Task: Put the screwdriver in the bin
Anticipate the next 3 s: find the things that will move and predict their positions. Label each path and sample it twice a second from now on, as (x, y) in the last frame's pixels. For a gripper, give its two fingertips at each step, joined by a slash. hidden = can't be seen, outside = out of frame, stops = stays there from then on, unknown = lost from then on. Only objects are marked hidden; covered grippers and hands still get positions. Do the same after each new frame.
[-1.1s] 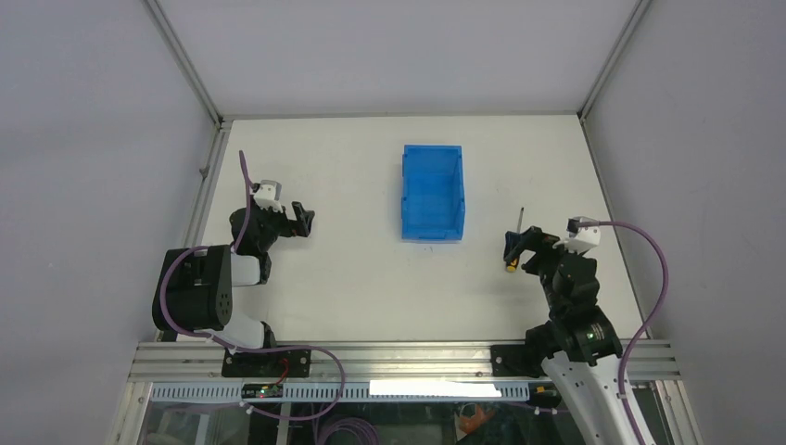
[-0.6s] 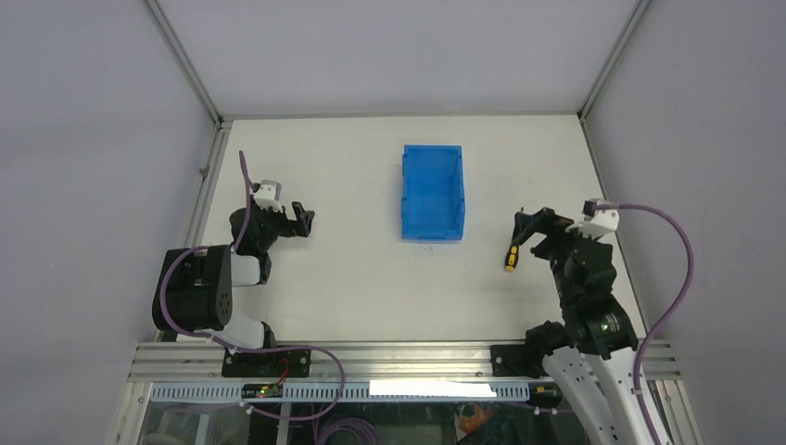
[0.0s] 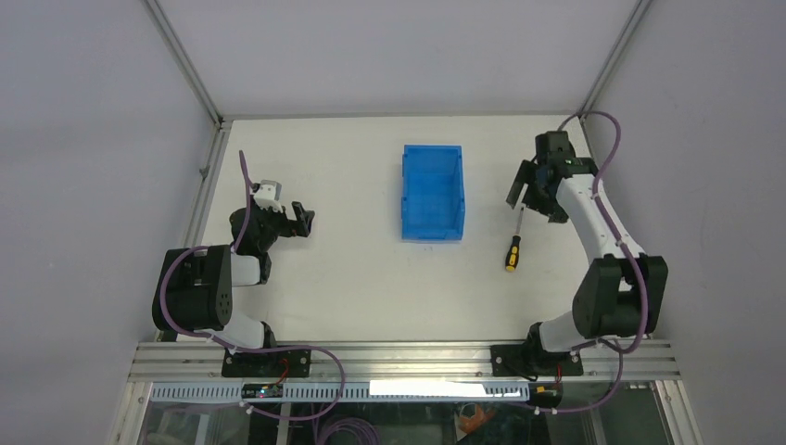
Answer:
black and yellow screwdriver: (516, 242) (516, 242) (525, 204) (496, 171) (424, 169) (432, 200) (432, 201)
robot's right gripper: (516, 206)/(549, 218) (511, 246)/(518, 248) (521, 214)/(525, 215) (503, 172)/(508, 173) (422, 177)/(427, 176) (433, 207)/(437, 206) (429, 204)/(439, 201)

